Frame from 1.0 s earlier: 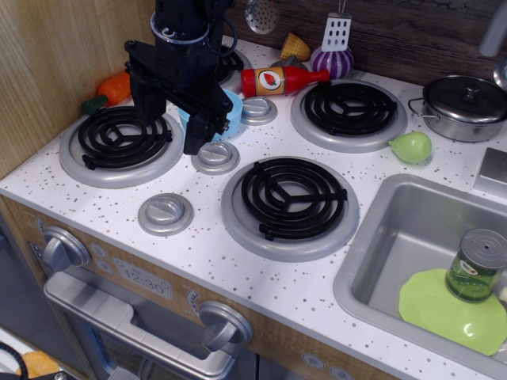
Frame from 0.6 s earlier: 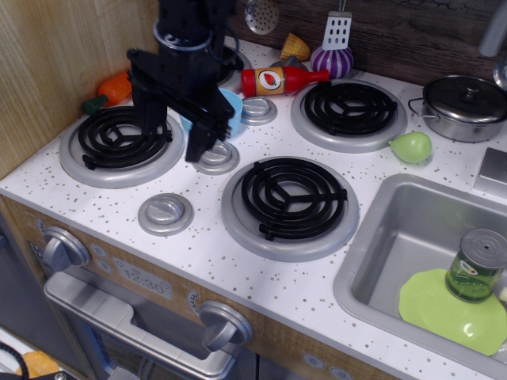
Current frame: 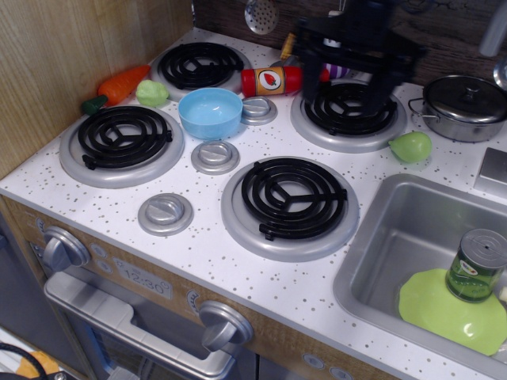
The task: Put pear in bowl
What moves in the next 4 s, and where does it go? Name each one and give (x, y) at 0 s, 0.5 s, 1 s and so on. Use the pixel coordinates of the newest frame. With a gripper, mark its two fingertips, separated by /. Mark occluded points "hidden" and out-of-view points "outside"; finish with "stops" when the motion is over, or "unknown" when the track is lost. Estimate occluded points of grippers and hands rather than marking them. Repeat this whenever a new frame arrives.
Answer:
green toy pear: (412, 147) (412, 147) (412, 147) (414, 147) (406, 142) (385, 132) (301, 110) (220, 94) (206, 111)
black robot gripper: (309, 101)/(369, 114) (362, 105)/(419, 115) (406, 132)/(458, 137) (397, 147)/(444, 151) (382, 152)/(425, 156) (359, 141)/(400, 148) (277, 116)/(317, 129) (195, 94)/(235, 112) (172, 95)/(215, 115)

